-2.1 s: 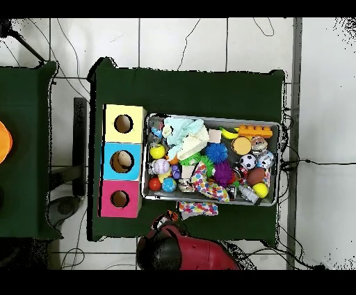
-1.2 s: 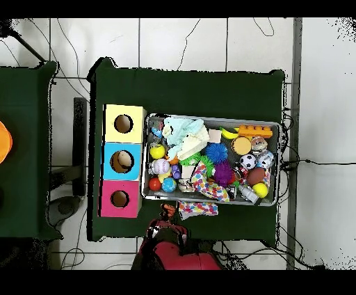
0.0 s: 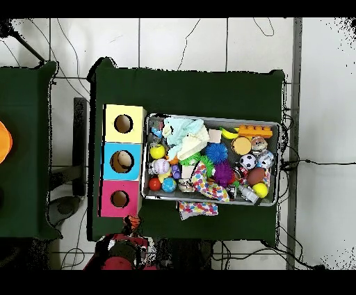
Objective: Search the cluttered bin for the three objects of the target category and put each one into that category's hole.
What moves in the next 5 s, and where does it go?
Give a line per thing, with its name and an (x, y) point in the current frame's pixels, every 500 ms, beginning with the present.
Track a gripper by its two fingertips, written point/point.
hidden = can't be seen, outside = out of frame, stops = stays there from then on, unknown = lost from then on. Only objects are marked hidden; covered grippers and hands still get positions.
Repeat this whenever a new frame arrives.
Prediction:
orange striped toy tiger: (132, 224) (125, 224) (124, 219) (125, 215) (125, 216) (125, 217) (123, 219) (120, 219) (118, 214) (118, 212) (119, 211)
gripper: (138, 226)/(138, 226) (130, 226)/(130, 226) (129, 222)/(129, 222) (130, 218)/(130, 218) (130, 219)/(130, 219) (130, 219)/(131, 220) (128, 221)/(128, 221) (126, 223)/(126, 223) (123, 218)/(124, 218) (123, 214)/(123, 214) (124, 214)/(124, 214)

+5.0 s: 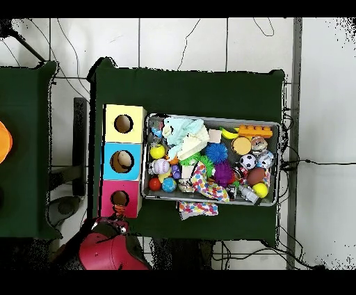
orange striped toy tiger: (119, 211) (117, 211) (115, 212) (116, 212) (117, 211) (117, 210) (116, 205) (115, 196) (115, 195) stops
gripper: (124, 214)/(124, 214) (122, 214)/(122, 214) (119, 215)/(120, 215) (120, 215)/(121, 215) (122, 213)/(122, 213) (122, 212)/(123, 212) (121, 205)/(121, 205) (119, 197)/(119, 197) (120, 196)/(120, 196) (123, 195)/(123, 195) (125, 195)/(125, 195)

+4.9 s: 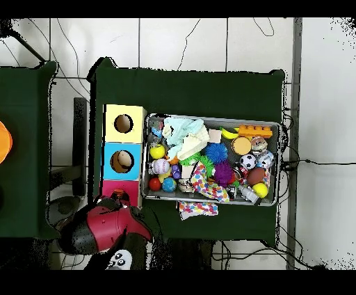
gripper: (124, 195)/(124, 195) (126, 194)/(126, 194) (125, 194)/(125, 194) (125, 194)/(125, 194) (124, 194)/(125, 194) (123, 194)/(123, 194) (122, 195)/(122, 195) (122, 195)/(122, 195) (121, 195)/(122, 195) (120, 194)/(121, 194) (114, 189)/(125, 192)

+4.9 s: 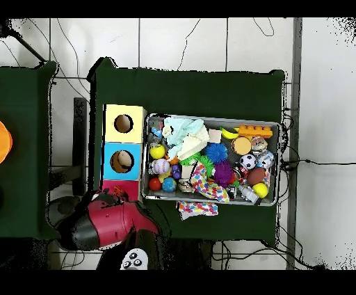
gripper: (114, 190)/(125, 192) (112, 185)/(123, 188) (112, 184)/(123, 186) (116, 185)/(118, 185) (116, 184)/(116, 184) (118, 184)/(118, 184) (124, 186)/(124, 186) (123, 194)/(123, 194) (116, 197)/(116, 197) (115, 198)/(115, 198) (118, 200)/(118, 200)

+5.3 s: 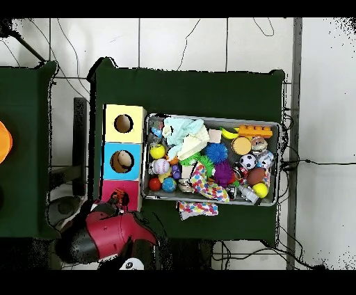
gripper: (119, 199)/(119, 199) (118, 200)/(118, 200) (122, 198)/(122, 198) (123, 192)/(123, 192) (127, 181)/(127, 181) (132, 176)/(132, 176) (144, 179)/(144, 179) (150, 185)/(150, 185) (146, 188)/(146, 188) (149, 186)/(149, 186) (149, 191)/(149, 191)

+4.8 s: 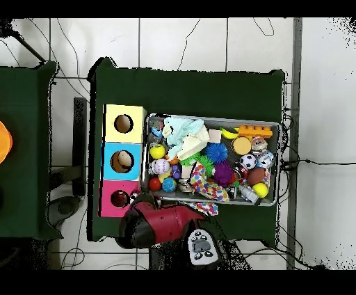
blue globe ball: (169, 185) (169, 185) (169, 185) (169, 185) (169, 185) (169, 185) (169, 185) (173, 184) (178, 183) (180, 182) (181, 179)
small purple toy: (176, 171) (176, 171) (176, 171) (176, 171) (176, 171) (177, 171) (177, 171) (179, 171) (180, 170) (181, 168) (182, 165)
pale wooden block: (187, 172) (187, 172) (187, 172) (187, 172) (187, 172) (187, 172) (187, 172) (189, 172) (192, 171) (193, 170) (193, 168)
gripper: (149, 189)/(149, 189) (149, 194)/(149, 194) (154, 193)/(154, 193) (158, 193)/(158, 193) (160, 190)/(160, 190) (160, 189)/(160, 189) (160, 188)/(160, 188) (164, 189)/(164, 189) (174, 189)/(174, 189) (176, 190)/(176, 190) (179, 186)/(179, 186)

